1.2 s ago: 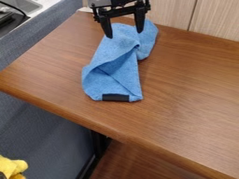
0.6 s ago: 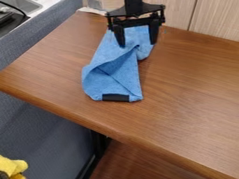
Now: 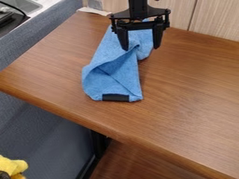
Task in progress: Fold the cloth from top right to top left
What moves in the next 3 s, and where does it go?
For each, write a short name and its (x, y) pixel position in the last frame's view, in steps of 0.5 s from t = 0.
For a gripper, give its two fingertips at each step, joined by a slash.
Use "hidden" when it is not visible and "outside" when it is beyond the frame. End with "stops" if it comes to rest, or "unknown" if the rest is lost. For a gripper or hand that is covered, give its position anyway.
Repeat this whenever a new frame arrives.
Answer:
blue cloth: (119, 61) (119, 61) (119, 61) (118, 61) (114, 59) (100, 59) (88, 61)
black robot gripper: (125, 50)/(156, 49) (118, 50)/(144, 48) (123, 51)/(135, 50) (112, 45)/(117, 44) (84, 37)/(89, 36) (54, 41)/(58, 39) (34, 49)/(45, 44)

